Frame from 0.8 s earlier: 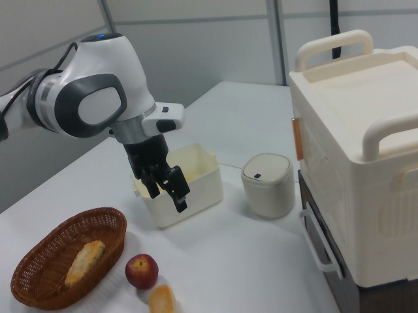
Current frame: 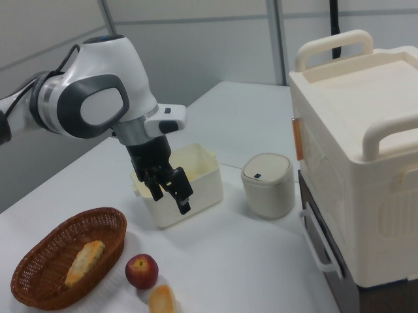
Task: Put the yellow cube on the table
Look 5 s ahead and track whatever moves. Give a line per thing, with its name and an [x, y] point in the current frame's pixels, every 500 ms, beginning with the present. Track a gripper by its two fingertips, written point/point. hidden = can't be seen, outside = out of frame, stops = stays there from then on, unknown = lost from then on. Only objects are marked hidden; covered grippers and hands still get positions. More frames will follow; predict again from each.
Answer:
yellow cube: hidden hidden hidden hidden hidden hidden hidden hidden [220, 247] [213, 255] [210, 267]
gripper: [186, 211]/[162, 199] [218, 234]/[188, 218] outside/[228, 291] outside outside outside outside [260, 274]/[237, 265] [220, 254]/[202, 246] [218, 255]/[195, 246] [208, 225]/[182, 217]

